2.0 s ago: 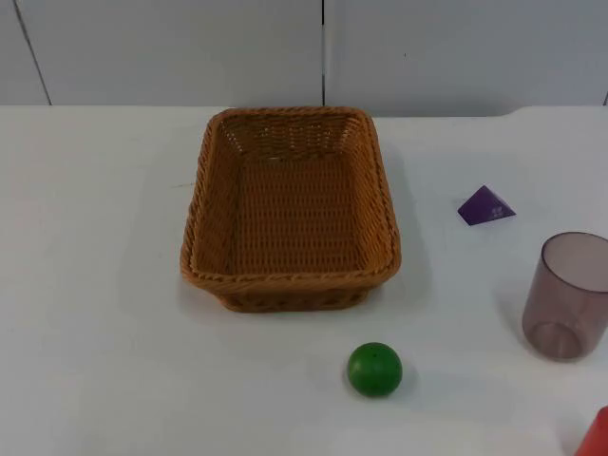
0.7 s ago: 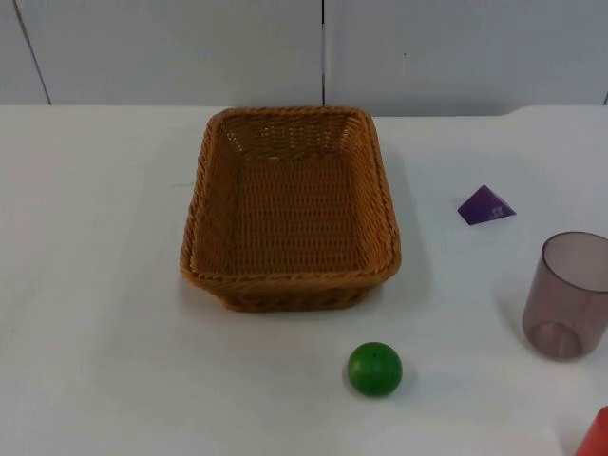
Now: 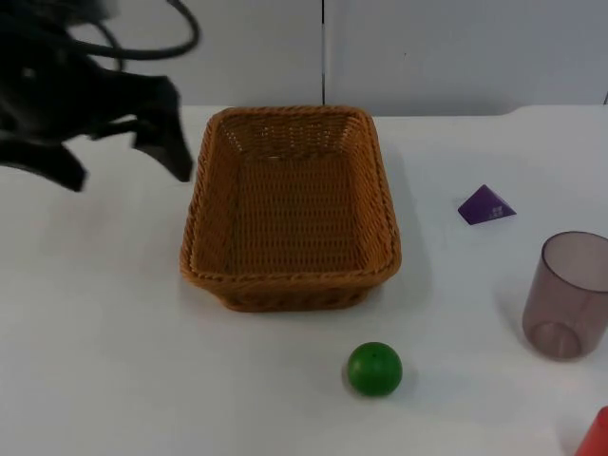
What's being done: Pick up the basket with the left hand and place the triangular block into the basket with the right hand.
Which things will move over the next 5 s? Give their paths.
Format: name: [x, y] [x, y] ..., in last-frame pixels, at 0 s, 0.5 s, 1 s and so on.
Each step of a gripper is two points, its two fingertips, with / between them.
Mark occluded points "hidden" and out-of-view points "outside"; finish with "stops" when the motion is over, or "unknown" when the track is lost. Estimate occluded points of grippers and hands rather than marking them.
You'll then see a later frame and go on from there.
brown wicker basket: [291, 210] [291, 210] [295, 207] [277, 200] [224, 214] [188, 304] [178, 332] [180, 325] stops
left gripper: [79, 188]/[186, 179] [166, 222]/[242, 219] [190, 224]/[237, 233] [167, 210]/[208, 223] [98, 221]/[143, 235] [55, 318]/[99, 329] [45, 351]/[88, 360] [49, 347]/[92, 356] stops
right gripper: outside outside outside outside outside outside outside outside [526, 171]/[531, 133] [498, 228]/[502, 186] [485, 225]/[490, 187]

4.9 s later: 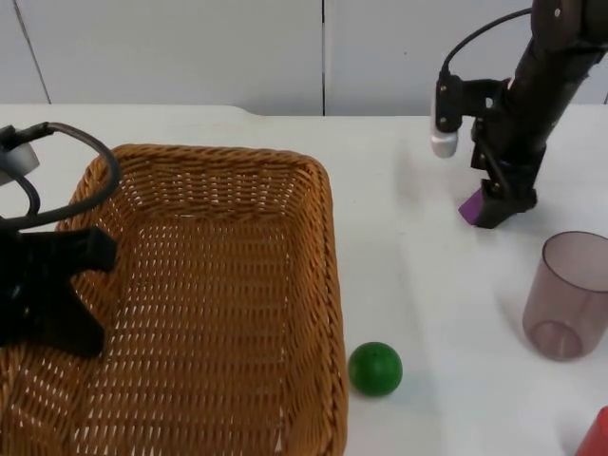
brown wicker basket: [184, 324] [185, 325] [185, 326] [184, 328] [182, 330] [180, 333] [180, 335] [180, 335] [188, 289] [205, 252] [226, 241]
purple triangular block: [485, 206] [484, 203] [491, 157] [444, 138] [358, 155] [272, 173] [240, 239] [242, 279] [250, 242] [262, 216] [274, 212]
left gripper: [53, 346]/[96, 354] [54, 347]/[97, 356] [54, 348]/[97, 356] [53, 349]/[96, 357] [52, 350]/[95, 359] [51, 352]/[94, 360] [50, 352]/[93, 361] [50, 352]/[93, 361] [67, 310]/[109, 318] [99, 270]/[141, 277] [134, 252]/[175, 258]
right gripper: [484, 226]/[490, 186] [493, 220]/[487, 191] [505, 173]/[496, 148] [456, 154]/[452, 129] [364, 173]/[368, 147] [271, 191]/[284, 166] [236, 259]/[252, 233] [200, 218]/[257, 174] outside outside outside

